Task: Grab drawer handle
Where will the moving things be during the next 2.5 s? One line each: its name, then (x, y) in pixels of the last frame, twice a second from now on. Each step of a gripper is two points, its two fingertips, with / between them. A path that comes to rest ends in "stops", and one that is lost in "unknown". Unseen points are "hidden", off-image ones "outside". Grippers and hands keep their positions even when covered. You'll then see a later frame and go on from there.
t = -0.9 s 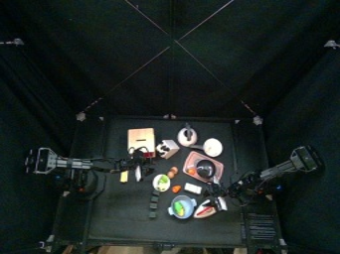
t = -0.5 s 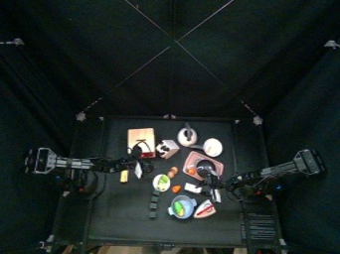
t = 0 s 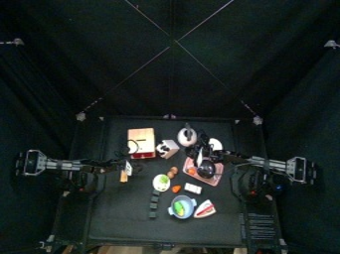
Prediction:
robot's left gripper: (143, 162)/(147, 167) (138, 159)/(143, 162) (138, 157)/(143, 160) stops
robot's right gripper: (182, 151)/(183, 151) (150, 134)/(150, 133) (148, 125)/(148, 124) (149, 132)/(149, 132) (147, 133)/(147, 132) (148, 136)/(148, 135)

